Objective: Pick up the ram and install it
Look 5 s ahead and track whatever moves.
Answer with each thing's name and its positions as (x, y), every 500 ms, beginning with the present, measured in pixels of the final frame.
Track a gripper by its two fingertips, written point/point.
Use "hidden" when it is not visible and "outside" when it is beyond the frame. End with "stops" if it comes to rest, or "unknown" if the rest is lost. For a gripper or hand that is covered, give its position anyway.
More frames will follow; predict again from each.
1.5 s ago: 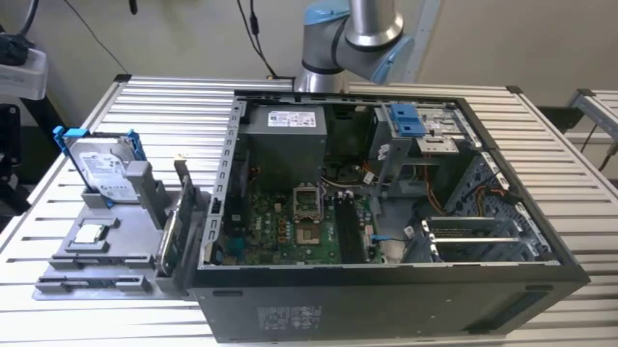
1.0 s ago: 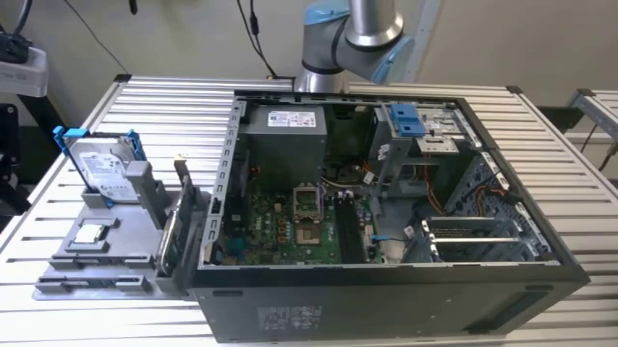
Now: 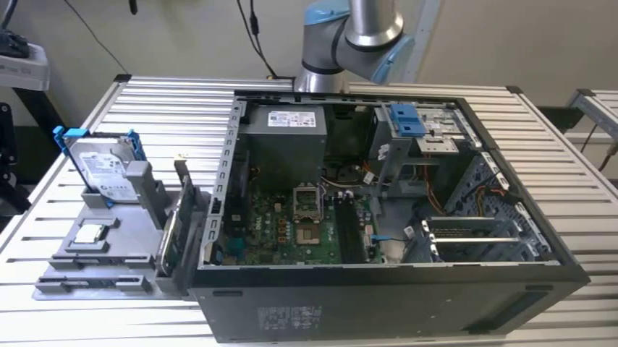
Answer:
gripper: (19, 216)/(18, 216) (19, 216)/(18, 216) (19, 216)/(19, 216) (20, 215)/(19, 216) (20, 215)/(19, 216) (24, 208)/(15, 224) (27, 200)/(9, 231) (29, 195)/(5, 235) stops

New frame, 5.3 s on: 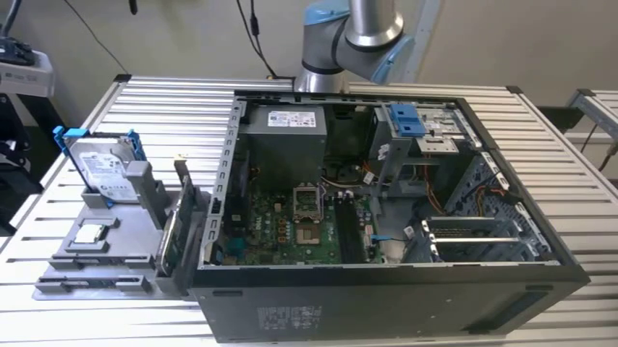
gripper: (32, 198)/(9, 238) (34, 201)/(11, 240) (36, 203)/(14, 242) (38, 205)/(17, 245) (40, 208)/(19, 247) (42, 210)/(21, 249) (44, 212)/(24, 251) (47, 215)/(27, 254) (49, 217)/(30, 256) (52, 220)/(33, 258) (54, 223)/(35, 261)

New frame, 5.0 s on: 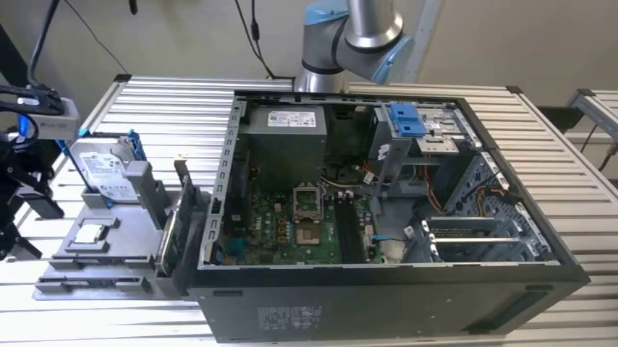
gripper: (54, 223)/(35, 261) (57, 225)/(38, 263) (59, 228)/(41, 266) (61, 230)/(44, 268) (63, 233)/(46, 270) (65, 235)/(49, 272) (67, 237)/(51, 274) (69, 239)/(53, 276) (71, 241)/(56, 278) (73, 244)/(58, 280) (75, 246)/(60, 282)

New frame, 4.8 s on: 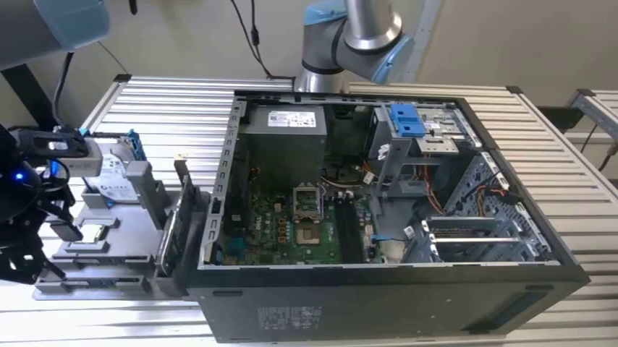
gripper: (74, 245)/(59, 281) (76, 247)/(62, 283) (78, 249)/(64, 285) (80, 251)/(66, 287) (82, 253)/(68, 289) (84, 255)/(70, 290) stops

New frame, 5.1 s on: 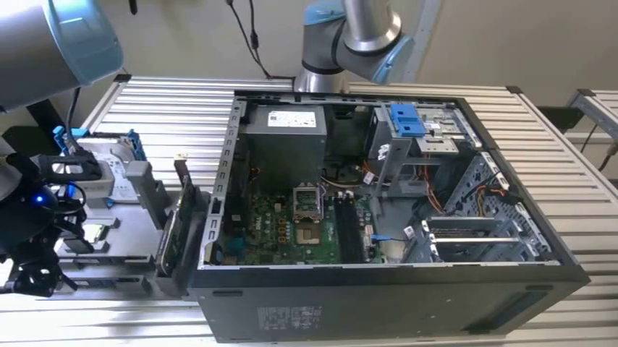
gripper: (86, 257)/(72, 292) (86, 258)/(73, 293) (87, 259)/(74, 294) (87, 260)/(74, 295) (87, 260)/(74, 295) (89, 261)/(76, 296) (91, 264)/(78, 298) (92, 265)/(80, 300) (93, 267)/(81, 301) stops

